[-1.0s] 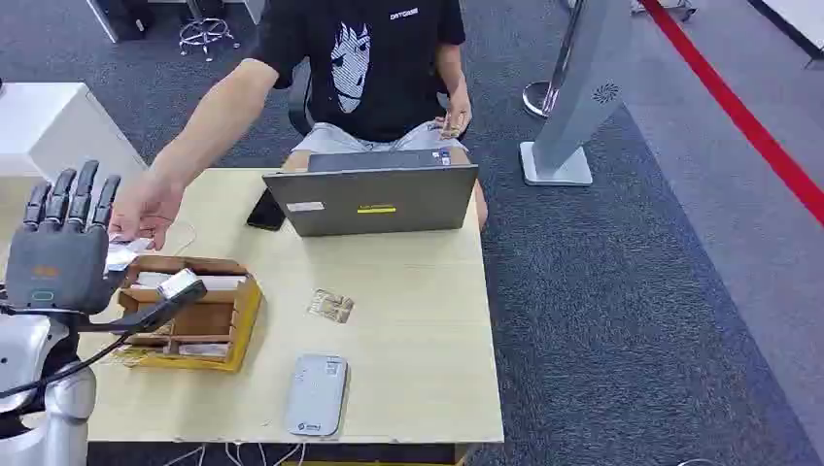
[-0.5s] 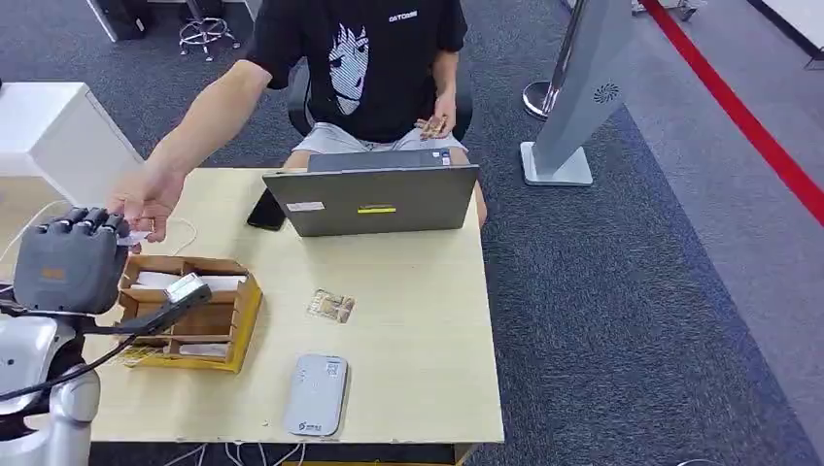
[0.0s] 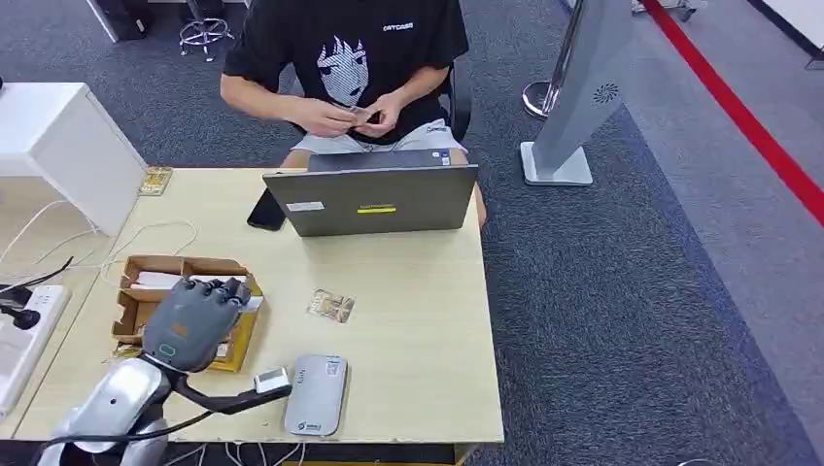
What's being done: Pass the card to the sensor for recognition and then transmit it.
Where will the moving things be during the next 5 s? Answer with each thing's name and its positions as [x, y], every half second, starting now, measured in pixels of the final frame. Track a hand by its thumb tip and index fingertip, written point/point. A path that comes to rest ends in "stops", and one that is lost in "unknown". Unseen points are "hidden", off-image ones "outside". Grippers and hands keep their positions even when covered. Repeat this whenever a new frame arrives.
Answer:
white card: [246, 303] hidden [290, 346] [261, 281] [212, 231] [203, 205] [219, 196] stops
tan printed card: [363, 116] [189, 331] [196, 351] hidden [197, 350] stops
robot hand: [237, 310]/[246, 291] [274, 354]/[294, 340] [286, 357]/[308, 344] [254, 290]/[272, 273] [201, 259]/[218, 235] [169, 277]/[184, 229] [184, 316]/[210, 247] [209, 354]/[239, 290] [202, 359]/[230, 311] [200, 359]/[226, 314] [195, 359]/[219, 313]
human hand on the left: [357, 117]/[352, 125] [179, 315]/[179, 326] [180, 341]/[171, 369] [185, 236]/[179, 260] [206, 222]/[194, 231] [199, 198]/[191, 210] [264, 163]/[256, 174] [360, 90]/[362, 108] outside outside outside
human hand on the right: [366, 112]/[357, 125] [409, 133]/[403, 142] [417, 139]/[413, 148] [424, 129]/[420, 138] [430, 124]/[425, 134] [438, 127]/[433, 138] [418, 125]/[413, 143] [372, 89]/[359, 131] outside outside outside

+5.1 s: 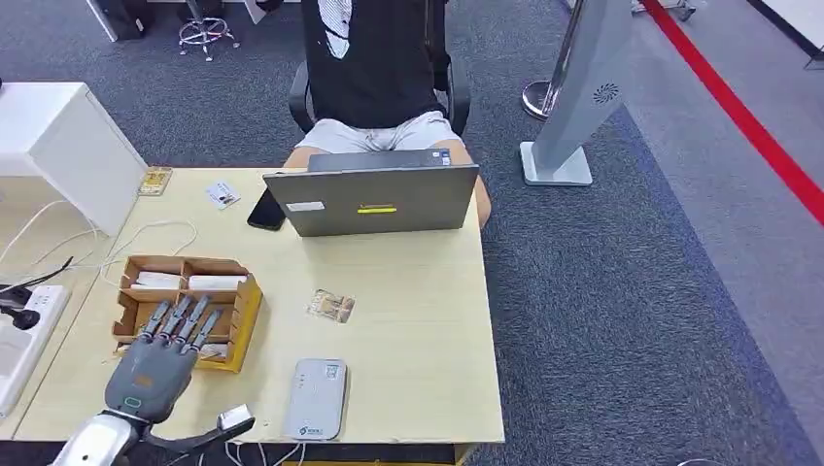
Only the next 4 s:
white card: [223, 194] [223, 194] [223, 194] [223, 194] [223, 194] [223, 194] [224, 193] [232, 186] [239, 179]
tan printed card: [197, 350] [201, 351] hidden hidden [112, 207] [172, 185] [225, 199] [232, 191] [239, 182]
robot hand: [194, 359]/[218, 313] [188, 359]/[202, 323] [161, 314]/[174, 285] [134, 269]/[146, 247] [89, 231]/[95, 202] [101, 263]/[89, 226] [86, 345]/[0, 367] outside outside
human hand on the left: outside [344, 138]/[339, 148] [258, 162]/[263, 178] [173, 186]/[186, 208] [104, 202]/[108, 210] [157, 177]/[148, 181] [231, 186]/[217, 197] [236, 174]/[226, 185] [241, 162]/[235, 172]
human hand on the right: outside [406, 124]/[403, 136] [412, 133]/[412, 144] [418, 142]/[422, 152] [422, 142]/[427, 152] [417, 142]/[425, 152] [410, 141]/[419, 152] [412, 136]/[420, 150] [414, 132]/[422, 149]

